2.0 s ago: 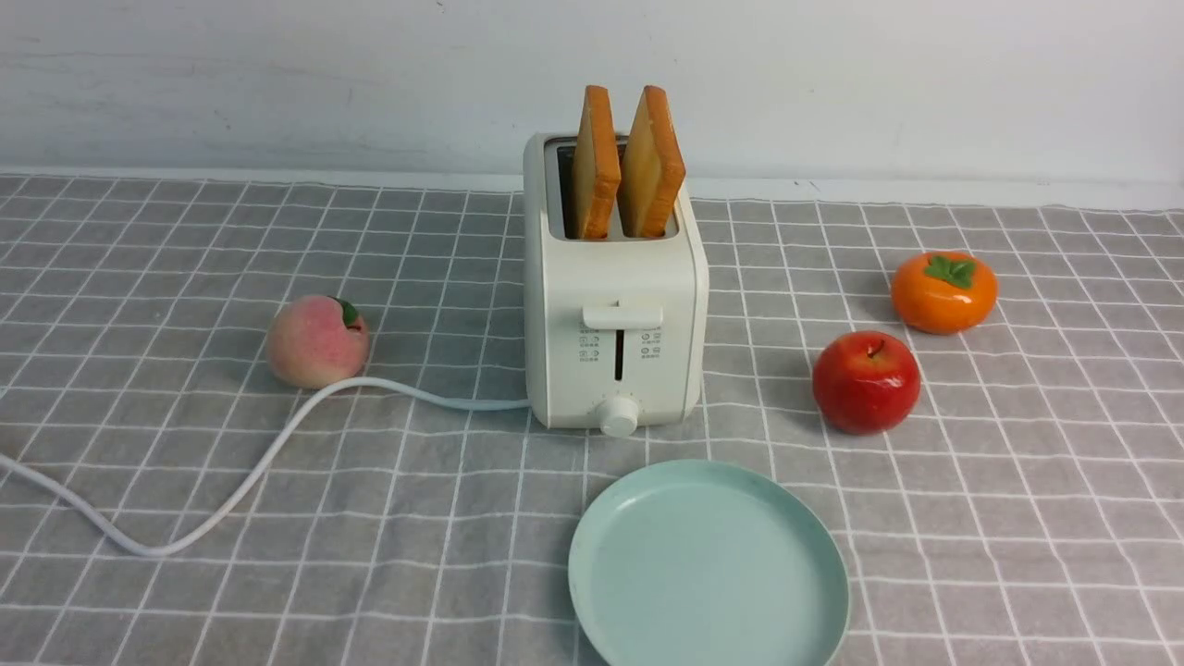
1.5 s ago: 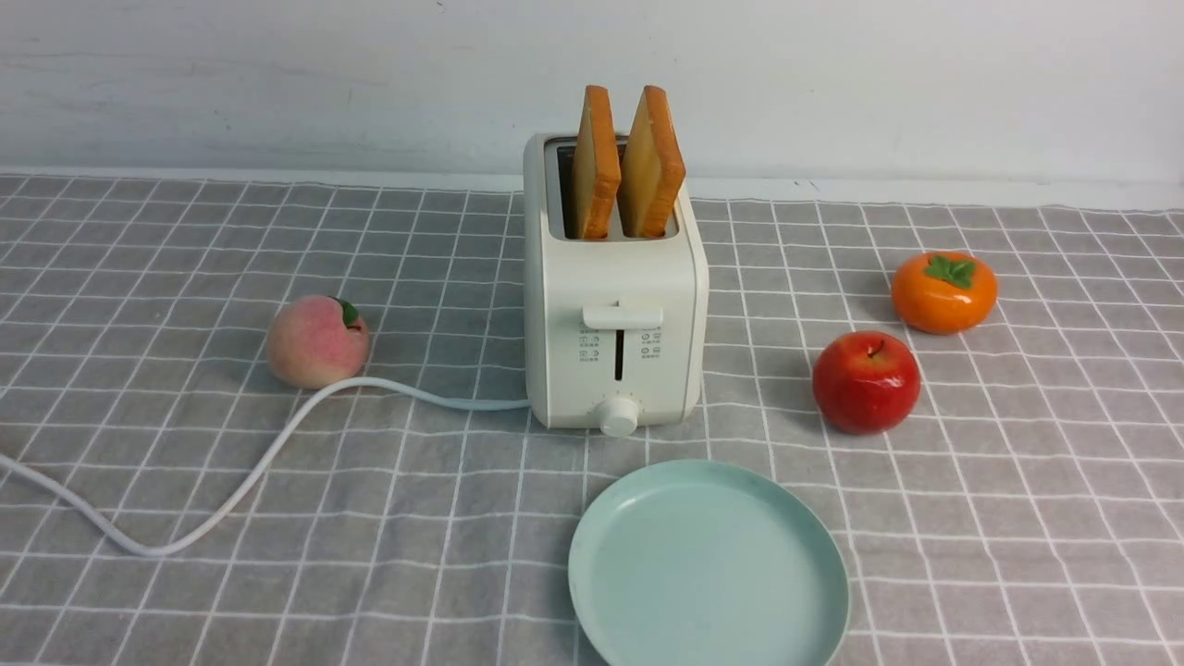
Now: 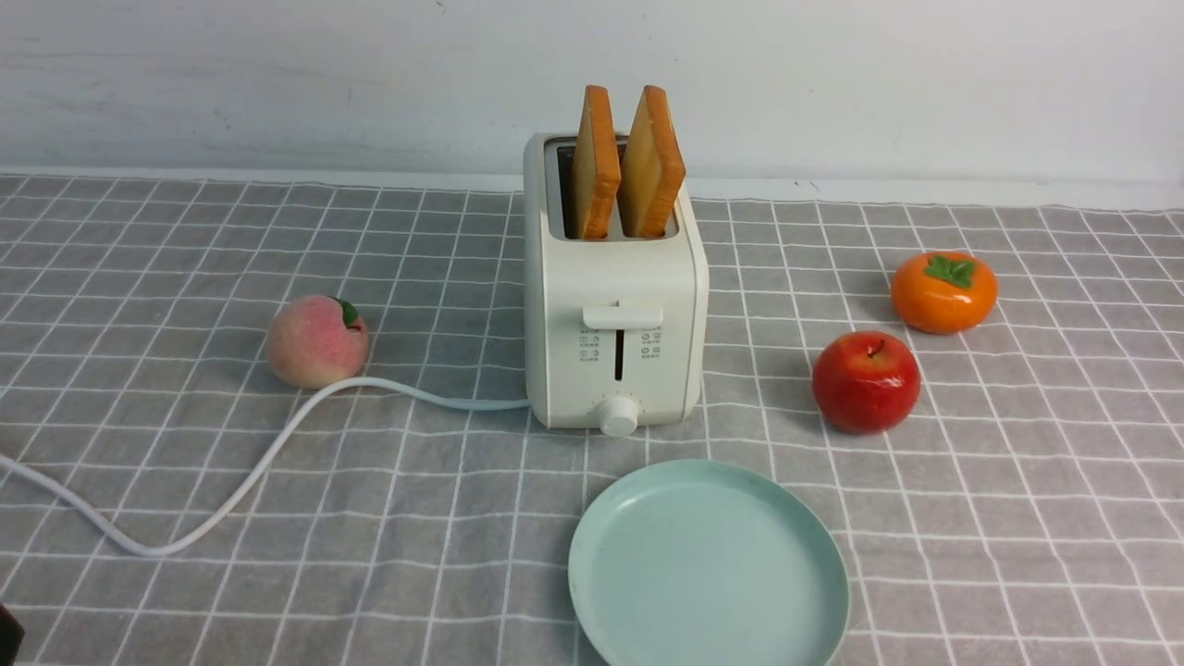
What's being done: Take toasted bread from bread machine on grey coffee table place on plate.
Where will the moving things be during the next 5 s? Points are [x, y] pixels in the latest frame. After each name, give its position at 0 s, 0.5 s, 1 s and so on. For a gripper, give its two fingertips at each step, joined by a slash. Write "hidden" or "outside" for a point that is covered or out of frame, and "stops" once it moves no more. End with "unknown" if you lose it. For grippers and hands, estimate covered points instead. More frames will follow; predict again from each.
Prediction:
toasted bread slice: [651, 174] [651, 174] [651, 174] [651, 174] [651, 174] [651, 174] [653, 174] [656, 287] [658, 408] [666, 513] [691, 551]
robot's left gripper: outside outside outside outside/[20, 261] [241, 330]/[285, 317] [352, 365]/[396, 373] [350, 359]/[394, 367] [350, 359]/[394, 367] [373, 361]/[417, 365] [386, 363]/[430, 365] [387, 323]/[430, 325]
robot's right gripper: outside outside outside outside [803, 222]/[842, 229] [667, 150]/[717, 161] [654, 156]/[692, 166] [719, 3]/[727, 5] [953, 273]/[963, 272] [690, 455]/[701, 463] [744, 444]/[803, 473]

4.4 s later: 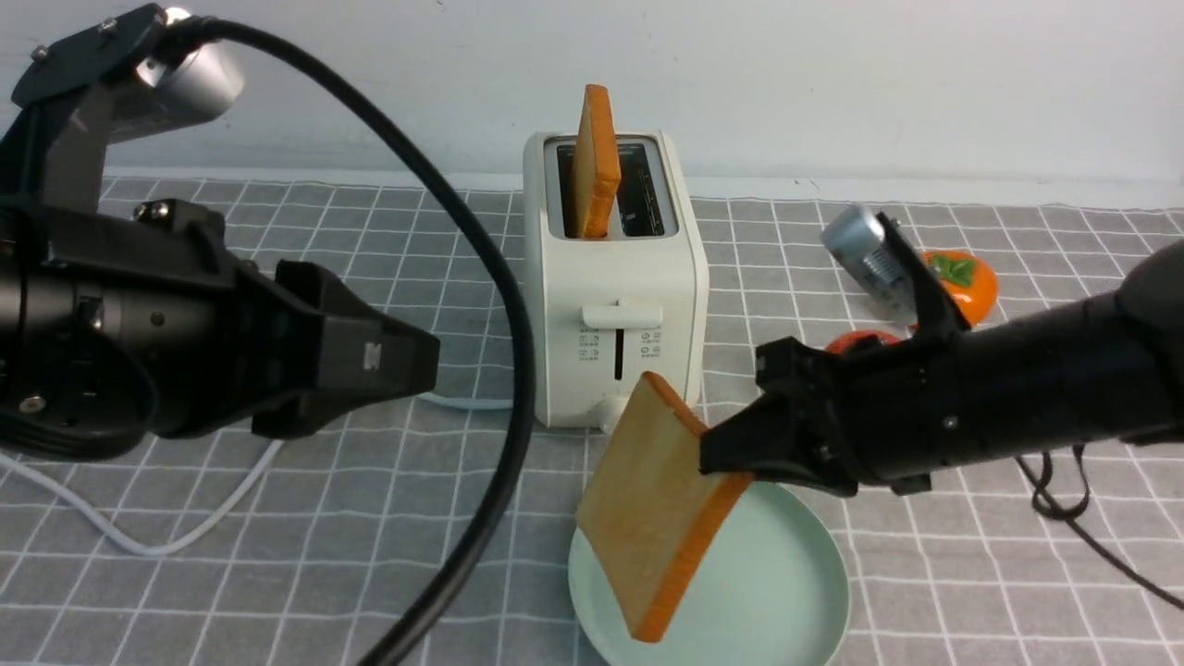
toasted bread slice: [660, 505] [686, 543] [701, 566] stops
toasted bread slice: [596, 174] [596, 174] [596, 174] [596, 174] [583, 141] [550, 60] [575, 144] [675, 416] [718, 529] [694, 537] [679, 545]
robot's left gripper: [384, 361]/[428, 363] [387, 343]/[430, 345] [419, 208]/[462, 206] [578, 131]/[645, 134] [585, 184]/[658, 173] [582, 165]/[600, 164] outside [665, 447]/[681, 451] [669, 480]/[695, 481] [580, 479]/[674, 476] [443, 428]/[514, 432]
robot's right gripper: [705, 454]/[713, 458] [704, 461]/[757, 487] [950, 298]/[1024, 302] [1031, 326]/[1106, 300] [1069, 333]/[1145, 299] [1074, 352]/[1150, 315] [1074, 353]/[1150, 315] [1075, 353]/[1151, 316] [1075, 357]/[1151, 320] [1075, 356]/[1151, 319] [1085, 394]/[1163, 356]

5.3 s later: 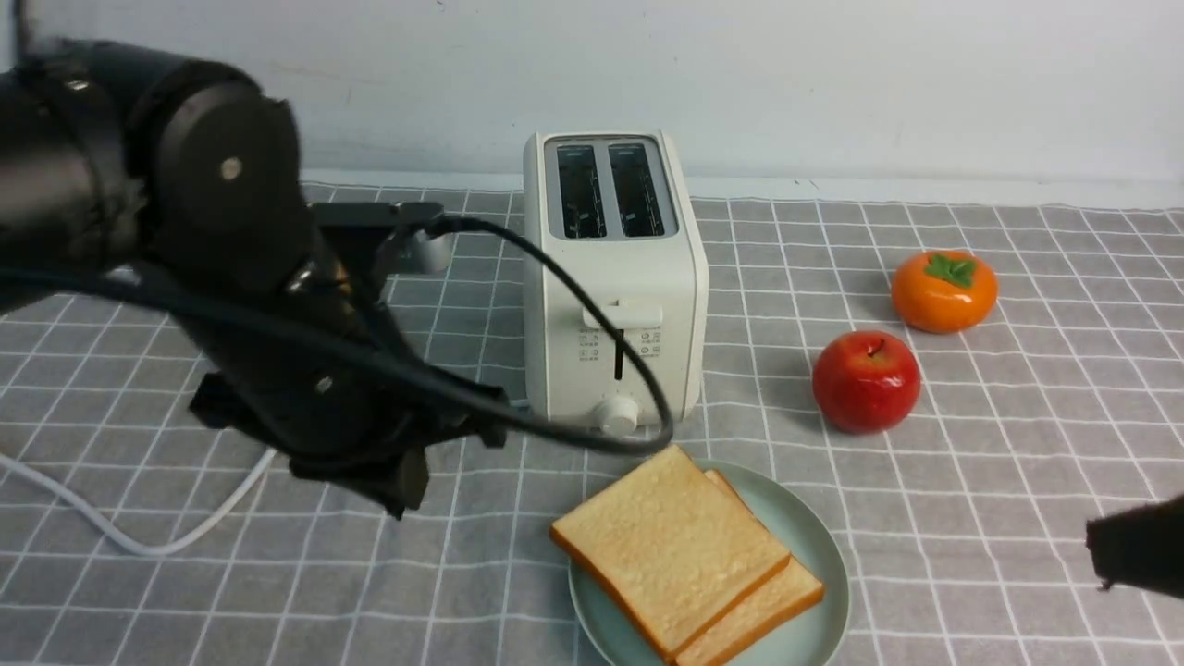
robot's left gripper: [408, 484]/[419, 484] outside outside outside outside outside outside stops
robot's right gripper: [1094, 543]/[1139, 534] outside outside outside outside outside outside outside outside outside outside

